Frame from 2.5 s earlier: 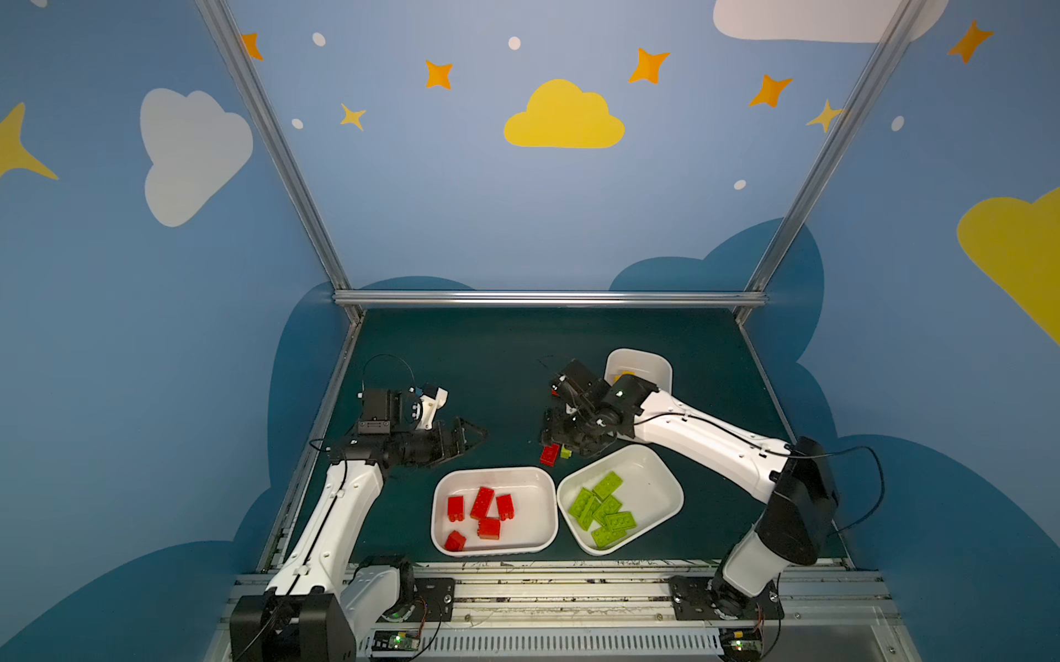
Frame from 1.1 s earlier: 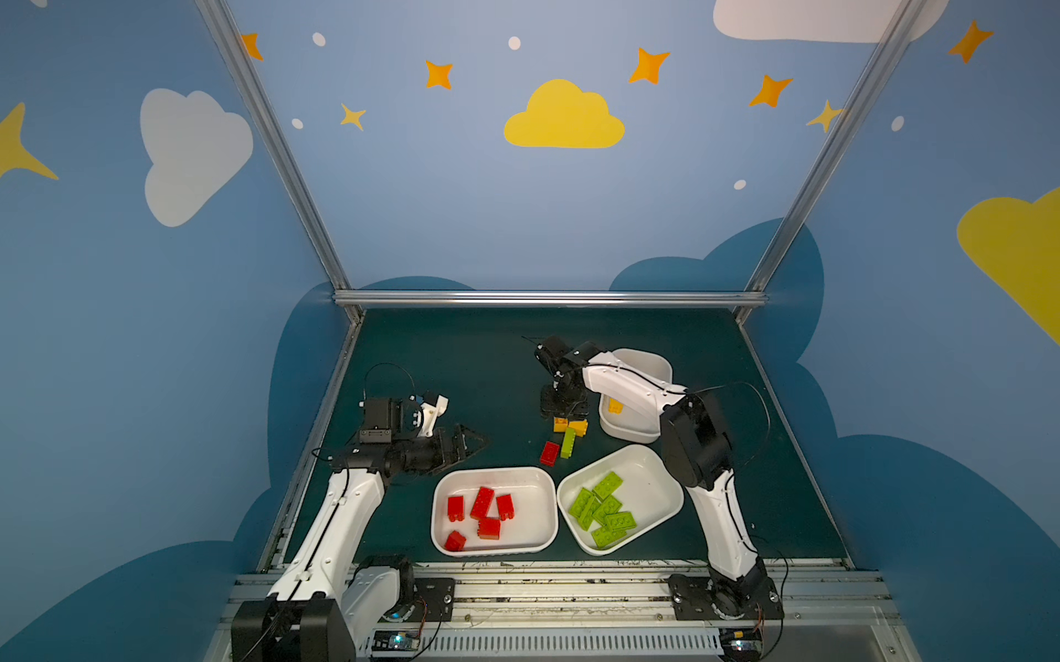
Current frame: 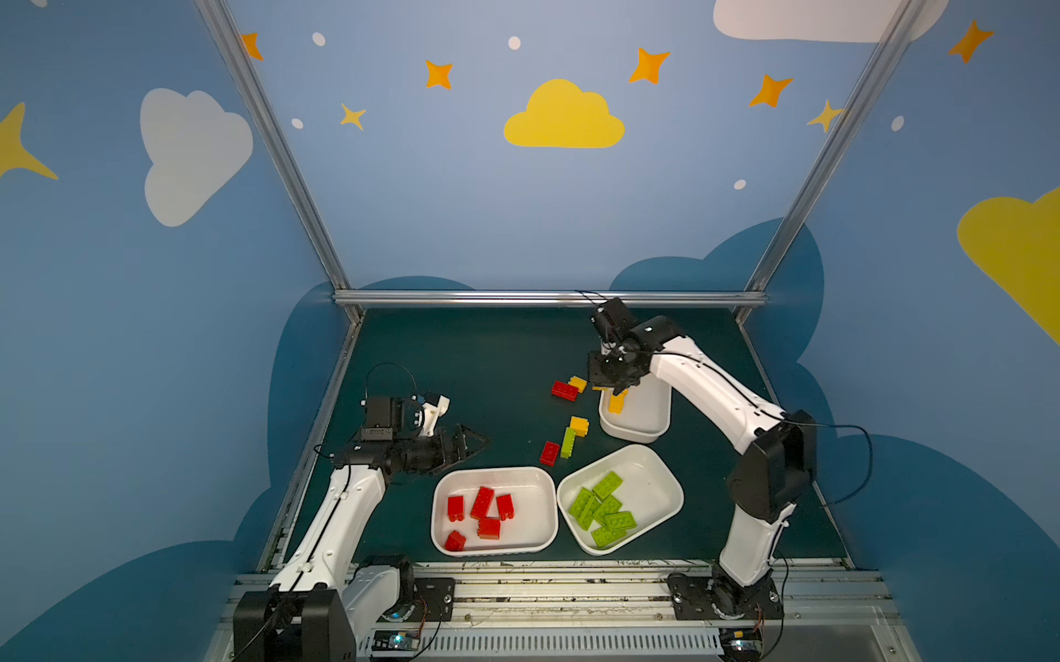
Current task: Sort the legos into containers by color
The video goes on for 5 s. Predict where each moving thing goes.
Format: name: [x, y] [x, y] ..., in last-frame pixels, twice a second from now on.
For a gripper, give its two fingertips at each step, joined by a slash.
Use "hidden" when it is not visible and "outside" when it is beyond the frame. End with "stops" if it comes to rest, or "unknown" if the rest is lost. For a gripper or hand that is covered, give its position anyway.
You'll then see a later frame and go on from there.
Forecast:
rounded orange-yellow lego: [606, 384] [619, 380] [632, 376] [643, 372] hidden hidden hidden hidden [643, 372] stops
long red lego brick: [565, 391] [565, 391] [565, 391] [565, 391] [565, 391] [565, 391] [565, 391] [565, 394] [538, 458] [527, 490] [526, 496]
robot's right gripper: [595, 379]/[607, 380] [639, 375]/[650, 377] [640, 364]/[655, 365] [623, 357]/[645, 356] [561, 383]/[575, 367] [556, 393]/[565, 375] [556, 399]/[562, 387] [561, 397]/[565, 389] [535, 467]/[536, 456] [524, 508]/[523, 496] [532, 485]/[533, 458]

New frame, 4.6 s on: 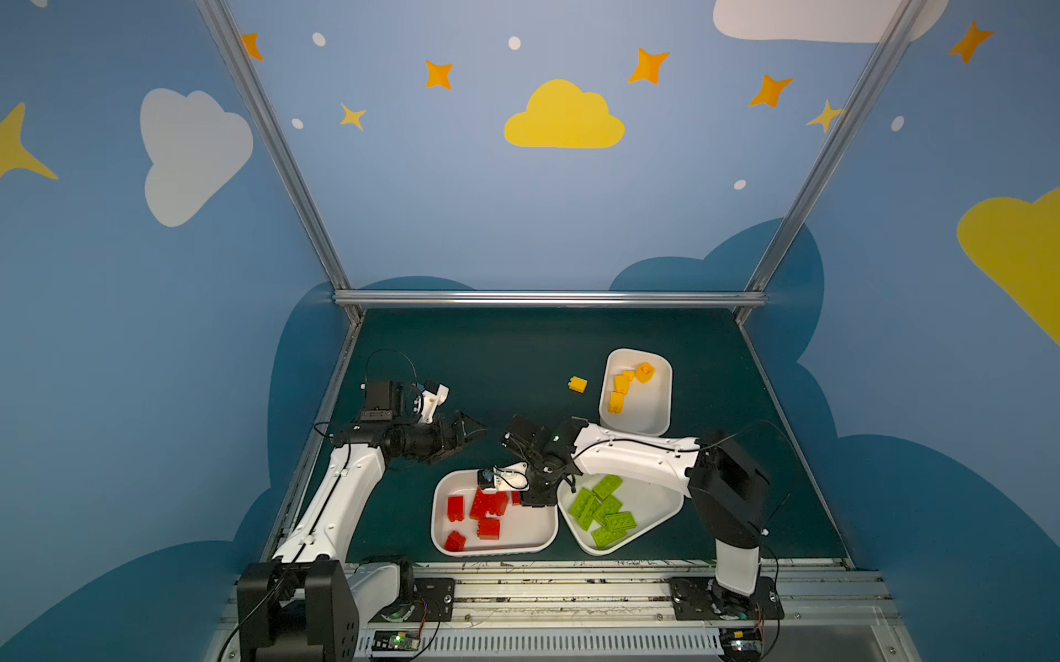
small yellow lego brick: [576, 384] hidden hidden hidden hidden [595, 366] hidden hidden hidden hidden hidden
robot's right gripper: [524, 505]/[523, 489] [539, 459]/[542, 432] [570, 391]/[581, 371] [570, 392]/[581, 373] [576, 392]/[581, 383] [588, 376]/[593, 367] [646, 404]/[652, 396] [634, 396]/[646, 383] [613, 390]/[632, 369] [579, 436]/[590, 411] [578, 434]/[586, 412]

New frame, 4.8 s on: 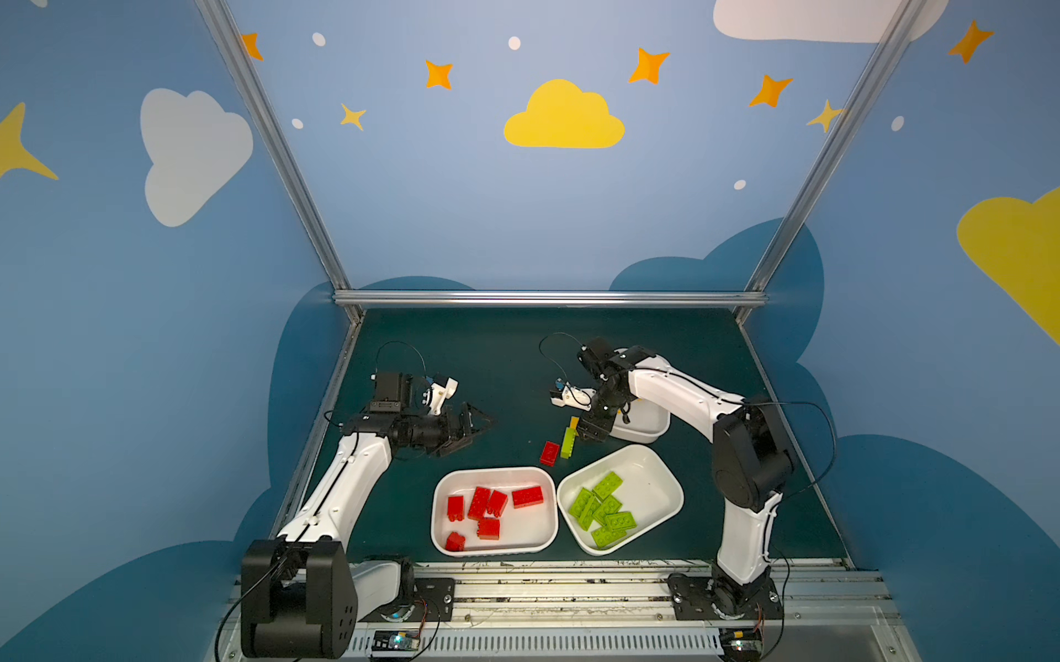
small yellow lego brick: [578, 425] hidden [573, 424] hidden hidden hidden [636, 402] stops
long green lego brick: [568, 442] [568, 442] [569, 440] [570, 439] [570, 439] [570, 439] [570, 439] [570, 438] [570, 437] [570, 435] [605, 460]
robot's right gripper: [582, 440]/[591, 416] [576, 434]/[581, 414] [576, 433]/[578, 424] [591, 396]/[596, 386] [634, 398]/[640, 390] [639, 405]/[645, 398] [636, 403]/[648, 388] [589, 424]/[598, 400] [575, 450]/[580, 428] [569, 441]/[572, 432] [600, 432]/[604, 421]

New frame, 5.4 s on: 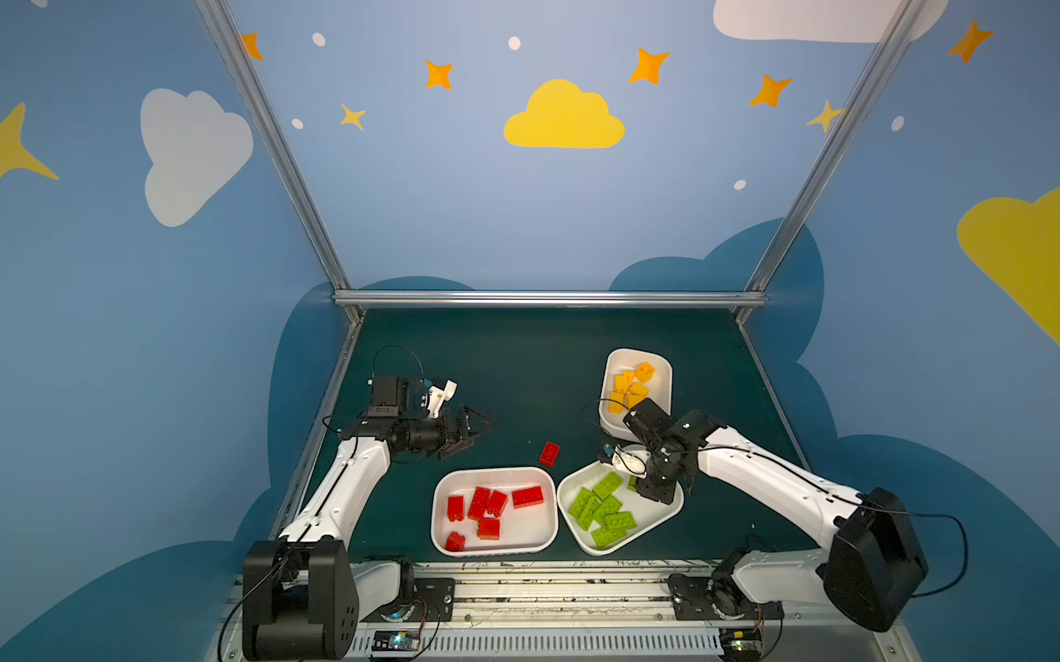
small red lego brick: [550, 452] [550, 452] [550, 452] [550, 452] [550, 452] [550, 453] [542, 470] [533, 488] [525, 506] hidden hidden
robot's right gripper: [644, 494]/[646, 482] [636, 502]/[640, 486] [620, 466]/[631, 441] [576, 418]/[603, 417] [552, 426]/[579, 437] [538, 441]/[561, 450] [544, 454]/[553, 458] [547, 422]/[557, 423] [525, 495]/[531, 485] [521, 533]/[522, 521] [527, 521]/[532, 489]

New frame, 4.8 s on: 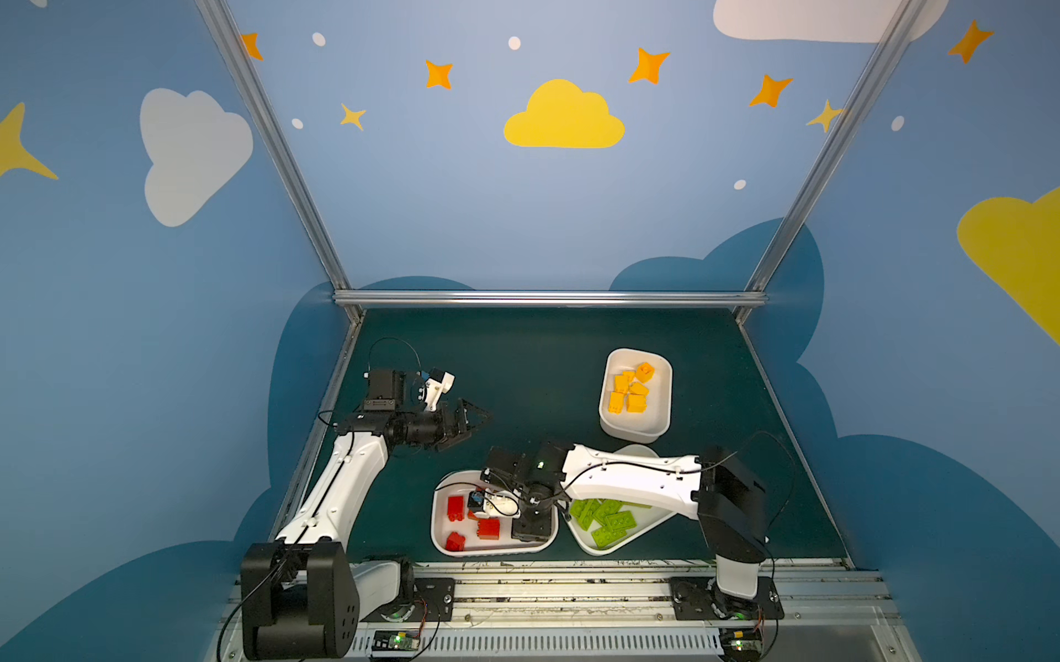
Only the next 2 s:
robot's left gripper: [471, 431]/[491, 418] [453, 407]/[481, 402] [413, 408]/[452, 407] [406, 414]/[444, 412] [414, 398]/[450, 399]
robot's right gripper: [524, 539]/[526, 511] [565, 459]/[582, 426] [668, 422]/[708, 412] [704, 420]/[743, 430] [687, 397]/[723, 407]

